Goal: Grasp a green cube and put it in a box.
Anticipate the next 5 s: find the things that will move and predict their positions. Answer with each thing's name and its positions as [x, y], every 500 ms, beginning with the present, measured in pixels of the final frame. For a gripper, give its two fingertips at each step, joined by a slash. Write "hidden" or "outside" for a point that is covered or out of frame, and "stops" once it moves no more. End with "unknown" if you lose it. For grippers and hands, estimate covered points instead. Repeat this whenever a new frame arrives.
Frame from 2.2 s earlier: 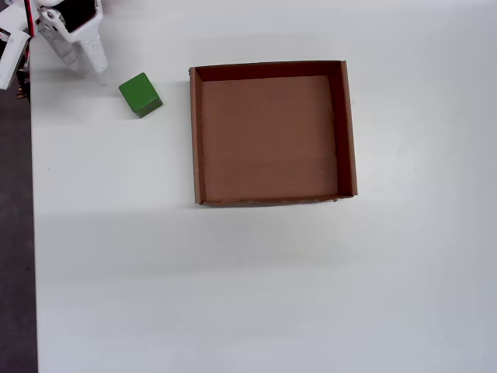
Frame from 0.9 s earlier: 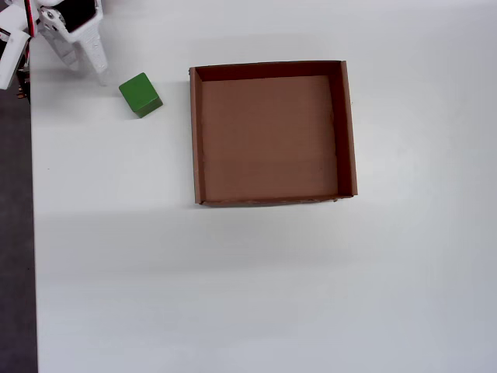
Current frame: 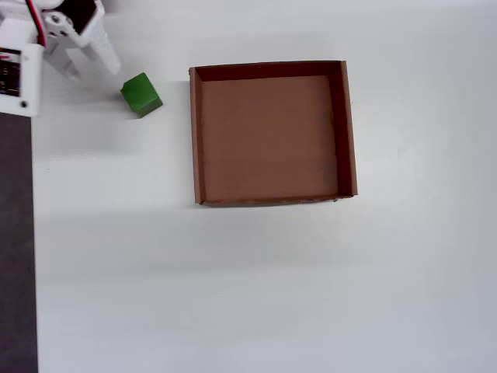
green cube: [141, 95] [141, 95] [141, 95] [141, 95] [141, 95] [141, 95] [141, 95] [141, 95] [141, 87] [153, 74] [189, 80]
white robot gripper: [80, 81]/[117, 74] [111, 92]/[148, 85] [119, 96]/[161, 81] [125, 104]/[168, 87] [127, 105]/[169, 89] [128, 106]/[169, 89] [128, 106]/[164, 93] [128, 106]/[160, 94] [128, 98]/[158, 85] [140, 85]/[169, 70] [178, 92]/[206, 73]

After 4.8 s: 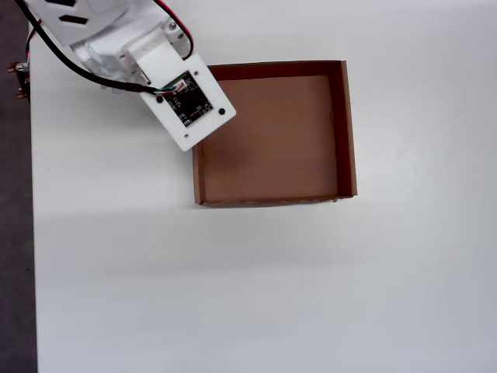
green cube: [169, 72] [219, 90] [237, 101] [234, 96] stops
white robot gripper: [158, 85]/[186, 67] [209, 104]/[235, 82] [227, 114]/[252, 92] [224, 110]/[248, 87] [195, 104]/[228, 84] [161, 99]/[204, 81] [129, 92]/[179, 78] [109, 80]/[151, 69] [93, 70]/[129, 64] [96, 71]/[134, 72] [96, 71]/[134, 72]

